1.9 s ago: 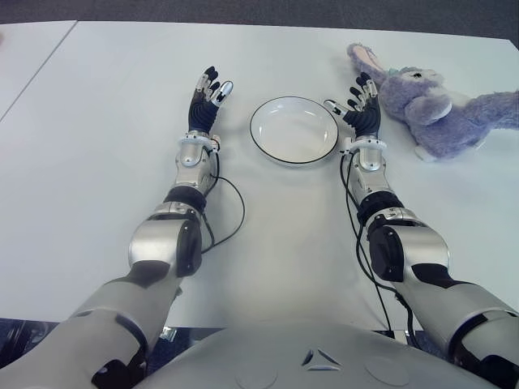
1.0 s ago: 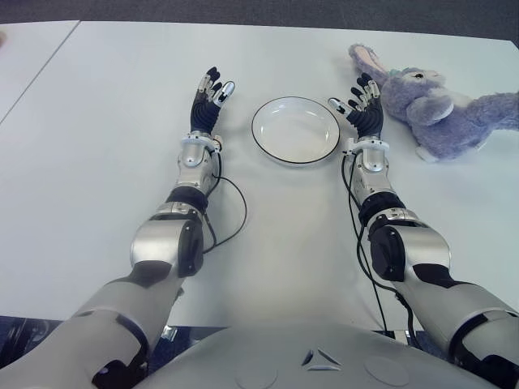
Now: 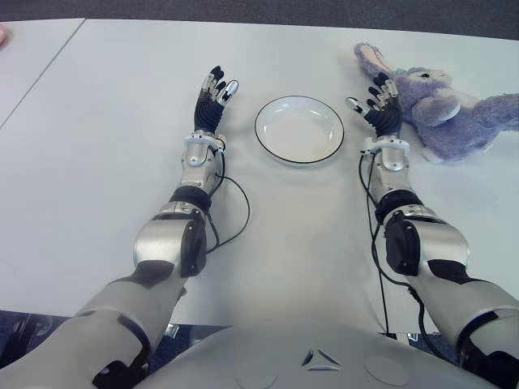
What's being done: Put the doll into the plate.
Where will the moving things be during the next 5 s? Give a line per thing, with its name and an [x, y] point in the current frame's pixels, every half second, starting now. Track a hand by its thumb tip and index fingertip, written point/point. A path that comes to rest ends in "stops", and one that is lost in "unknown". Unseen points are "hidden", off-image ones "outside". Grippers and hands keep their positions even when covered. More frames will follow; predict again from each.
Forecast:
purple plush rabbit doll: [450, 113] [465, 105] [471, 101] [475, 99] [475, 99] [474, 99] [461, 108] [458, 109] stops
right robot hand: [347, 100]/[381, 75] [384, 83]/[425, 52] [406, 62]/[456, 24] [423, 53]/[478, 9] [431, 49]/[488, 5] [440, 33]/[498, 0] [462, 11]/[517, 0] [468, 3]/[517, 0] outside [466, 4]/[507, 0] [427, 97]/[446, 45]

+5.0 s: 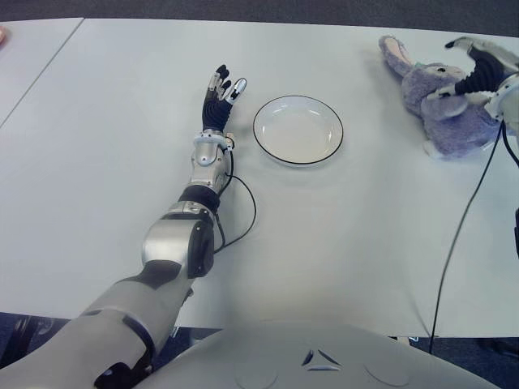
purple plush rabbit doll: [457, 109] [454, 113] [451, 120] [449, 124] [447, 125] [438, 123] [425, 119] [424, 119] [432, 116] stops
white plate with dark rim: [297, 130] [297, 130] [297, 130] [297, 130] [297, 130] [295, 130] [292, 130] [289, 129] [280, 127] [271, 122] [271, 122]
right robot hand: [427, 97]/[446, 45] [425, 122]/[432, 75] [420, 141]/[423, 93] [417, 154]/[419, 105] [409, 163]/[413, 113] [382, 178]/[384, 128] [347, 193]/[344, 143] [335, 189]/[335, 139] [321, 186]/[322, 137] [313, 186]/[310, 137] [315, 185]/[310, 135]

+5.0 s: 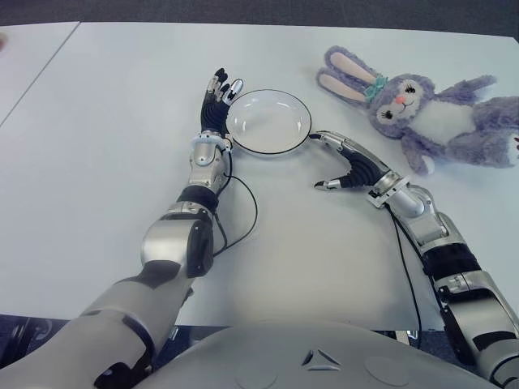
purple plush rabbit doll: [435, 117] [438, 117] [441, 117] [443, 118] [443, 118] [445, 120] [448, 123] [448, 126] [447, 130] [446, 135] [442, 134]
right robot hand: [315, 185]/[310, 135] [314, 152]/[314, 97] [350, 52]/[394, 16] outside outside outside [490, 74]/[517, 32] [487, 81]/[516, 39] [482, 92]/[512, 50] [478, 103]/[507, 61] [473, 104]/[496, 64]

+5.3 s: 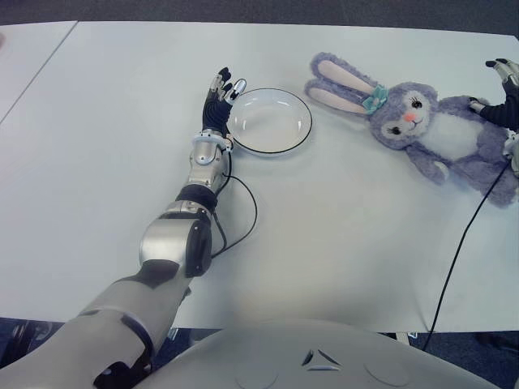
purple plush rabbit doll: [437, 131] [417, 121] [411, 119] [404, 118] [400, 116] stops
right robot hand: [470, 100]/[487, 63] [447, 90]/[460, 53] [437, 89]/[450, 51] [428, 87]/[440, 49] [416, 92]/[427, 50] [398, 104]/[407, 55] [381, 117]/[388, 60] [371, 124]/[376, 63] [371, 123]/[375, 61] [370, 130]/[374, 67] [374, 139]/[377, 82]

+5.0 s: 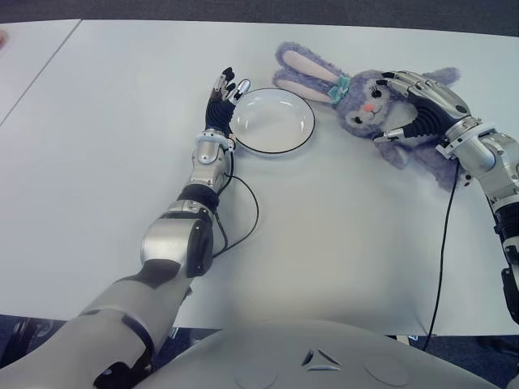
purple plush rabbit doll: [397, 114] [410, 111] [417, 108] [421, 106] [416, 107] [412, 108] [399, 114] [384, 120] [374, 121] [369, 115] [366, 111]
right robot hand: [374, 139]/[377, 82] [387, 135]/[396, 80] [394, 130]/[409, 77] [398, 128]/[410, 76] [394, 127]/[408, 77] [390, 127]/[407, 79] [379, 127]/[391, 83] [367, 127]/[372, 87] [358, 124]/[359, 86] [356, 117]/[354, 76] [354, 112]/[350, 68]

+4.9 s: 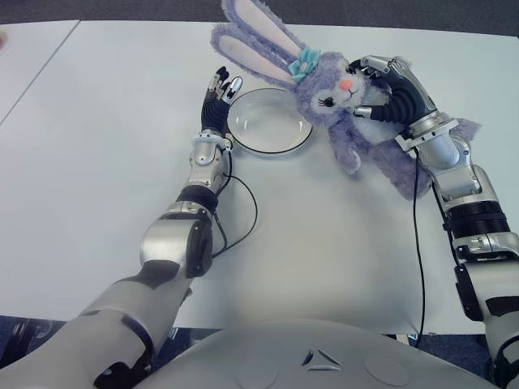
purple plush rabbit doll: [365, 110] [368, 113] [371, 112] [370, 107] [369, 88] [369, 70] [358, 63] [341, 70] [331, 75] [320, 80] [314, 83]
right robot hand: [354, 111]/[349, 67] [356, 114]/[352, 71] [360, 113]/[355, 70] [358, 109]/[353, 65] [358, 90]/[354, 43] [358, 70]/[354, 22] [347, 64]/[344, 17] [332, 72]/[328, 28] [322, 76]/[317, 34] [312, 80]/[305, 40] [306, 82]/[298, 43]

